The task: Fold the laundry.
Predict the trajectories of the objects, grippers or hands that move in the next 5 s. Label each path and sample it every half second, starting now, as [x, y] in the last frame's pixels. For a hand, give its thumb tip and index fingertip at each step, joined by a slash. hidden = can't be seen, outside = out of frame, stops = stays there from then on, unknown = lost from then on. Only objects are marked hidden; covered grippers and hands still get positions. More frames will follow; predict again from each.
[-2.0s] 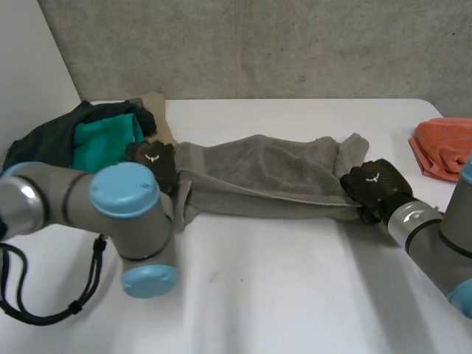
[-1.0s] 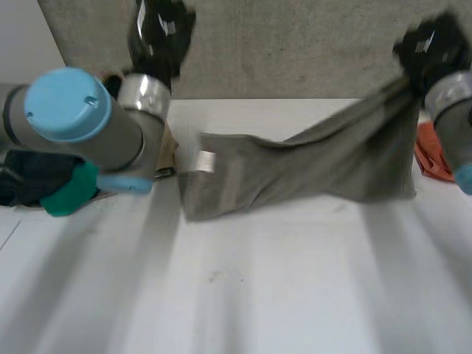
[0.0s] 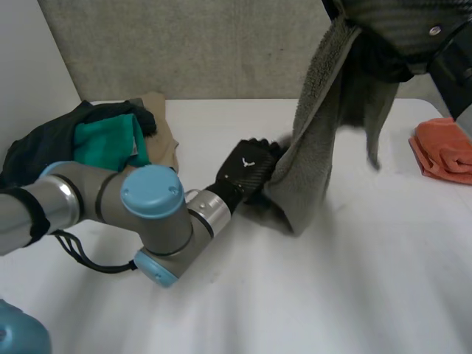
grey towel: [324, 129] [306, 166] [285, 205] [285, 140] [282, 119] [292, 156] [295, 199] [294, 214] [291, 200] [303, 205] [328, 208]
left robot hand: [271, 181]/[282, 156] [180, 142]/[190, 127] [173, 182]/[182, 168] [155, 86]/[161, 72] [153, 111]/[158, 94] [149, 146]/[153, 131] [138, 207]/[147, 191] [141, 219]/[151, 203] [157, 172]/[163, 152] [157, 183]/[165, 142] [145, 200]/[159, 142]
right robot hand: [361, 44]/[341, 18] [426, 77]/[409, 63] [404, 150]/[389, 136] [414, 87]/[405, 70] [399, 126]/[388, 109] [403, 187]/[402, 173] [436, 213]/[429, 198] [435, 198]/[423, 183] [412, 172]/[399, 142] [446, 199]/[430, 160] [433, 186]/[419, 170]

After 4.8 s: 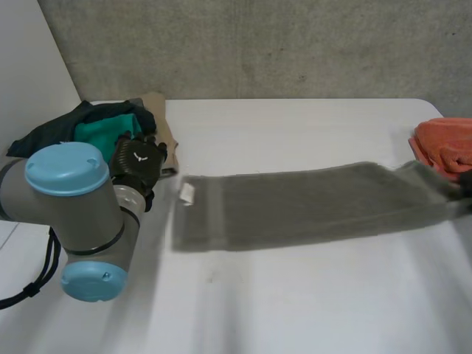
grey towel: [321, 206] [339, 210] [288, 218] [289, 220] [275, 223] [271, 227] [267, 228] [263, 223] [304, 160] [363, 117] [403, 127]
left robot hand: [150, 201]/[164, 146] [137, 199]/[153, 136] [187, 198]/[206, 131] [215, 201]/[236, 134] [215, 189]/[231, 118] [236, 228]/[246, 164] [259, 219]/[289, 149] [270, 201]/[319, 123] [274, 190]/[326, 107] [259, 158]/[305, 68] [234, 130]/[267, 37]
right robot hand: [468, 206]/[459, 192] [380, 156]/[360, 136] [302, 231]/[254, 181] [356, 222]/[337, 195] [311, 208]/[290, 155] [300, 236]/[281, 175] [299, 263]/[271, 203] [292, 257]/[265, 213] [329, 170]/[312, 143] outside outside

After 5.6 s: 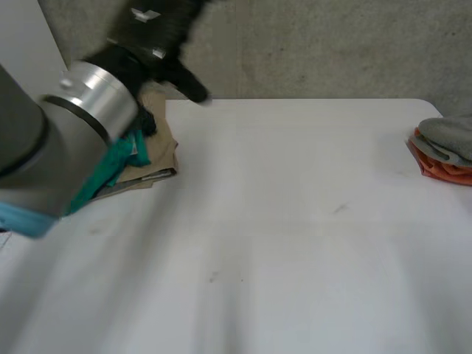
green towel: [96, 159] [156, 160] [217, 161] [264, 168] [258, 195] [252, 223] [292, 237] [296, 239] stops
dark garment: [65, 145] [75, 151] [86, 157] [94, 161] [94, 157] [94, 153] [94, 153] [94, 153] [89, 152] [84, 155] [83, 160]
left robot hand: [204, 97]/[221, 0] [234, 108]/[250, 36] [265, 118]/[279, 71] [278, 134]/[291, 107] [224, 170]/[237, 146] [169, 205]/[182, 185] [268, 192]/[275, 172] [188, 161]/[198, 128] [119, 146]/[125, 120] [131, 171]/[145, 139] [220, 225]/[244, 184]
right robot hand: outside outside outside [401, 199]/[379, 129] [358, 232]/[332, 167] [315, 266]/[285, 204] [347, 228]/[328, 160] [359, 217]/[343, 149] [357, 222]/[340, 155] [370, 242]/[345, 177] [380, 278]/[346, 218]

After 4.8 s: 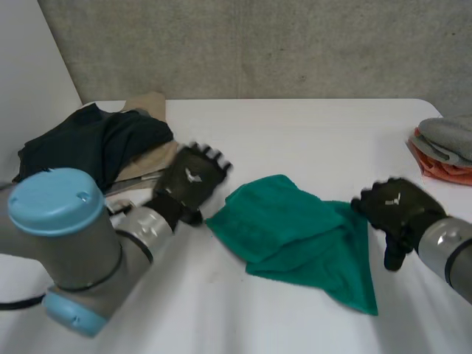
green towel: [295, 239] [301, 240] [291, 239] [269, 233] [263, 221] [269, 212] [275, 212] [275, 212] [282, 212] [285, 219] [276, 231]
left robot hand: [198, 220]/[229, 166] [254, 232]/[268, 210] [214, 204]/[225, 183] [160, 181]/[167, 160] [154, 158]/[163, 137] [145, 154]/[154, 134] [160, 171]/[170, 130] [169, 199]/[182, 158] [164, 201]/[178, 177] [160, 199]/[171, 180] [159, 235]/[172, 216]
right robot hand: [392, 265]/[355, 204] [362, 296]/[332, 239] [372, 259]/[347, 223] [385, 243]/[359, 197] [374, 268]/[353, 233] [407, 200]/[390, 181] [400, 173]/[385, 157] [381, 182]/[367, 166] [384, 184]/[370, 167] [394, 189]/[379, 171] [396, 204]/[378, 188]

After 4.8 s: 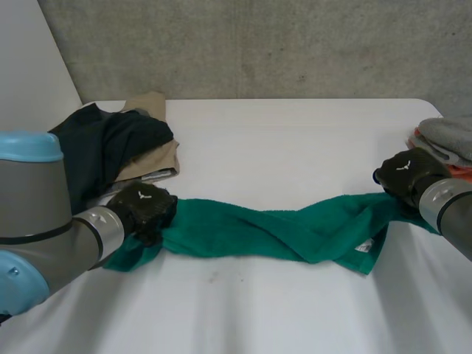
green towel: [277, 231] [274, 232] [274, 207] [273, 182] [274, 165] [277, 178] [281, 192] [285, 183] [288, 83] [291, 36] [285, 173]
left robot hand: [159, 236]/[171, 218] [160, 233]/[173, 214] [162, 217]/[173, 197] [164, 201]/[173, 180] [165, 186]/[174, 163] [166, 178]/[176, 150] [167, 170]/[179, 137] [163, 147]/[175, 114] [138, 65]/[147, 51] [132, 38]/[138, 31] [146, 211]/[157, 192]
right robot hand: [398, 201]/[381, 184] [392, 209]/[375, 193] [390, 199]/[374, 183] [387, 189]/[372, 173] [388, 181]/[373, 164] [401, 185]/[382, 157] [415, 188]/[392, 150] [426, 190]/[399, 144] outside outside [427, 203]/[412, 187]

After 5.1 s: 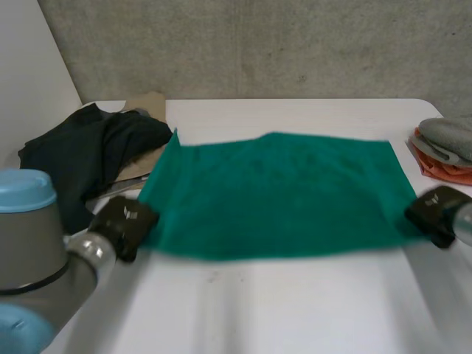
green towel: [284, 197] [291, 221] [284, 206] [288, 206] [333, 213] [289, 210] [277, 220] [267, 220] [258, 224] [255, 223] [253, 222]
left robot hand: [142, 243]/[155, 225] [146, 199]/[157, 183] [170, 181]/[184, 134] [170, 198]/[182, 138] [167, 199]/[177, 131] [168, 184]/[180, 110] [195, 181]/[211, 105] [198, 187]/[215, 111] [232, 180]/[246, 104] [239, 182]/[263, 105] [245, 184]/[280, 106]
right robot hand: [428, 232]/[409, 218] [426, 198]/[412, 182] [392, 168]/[377, 133] [431, 200]/[416, 175] outside [283, 193]/[258, 168] [327, 237]/[297, 179] [286, 206]/[265, 184] [310, 201]/[301, 131] [298, 216]/[284, 161] [285, 232]/[267, 190]

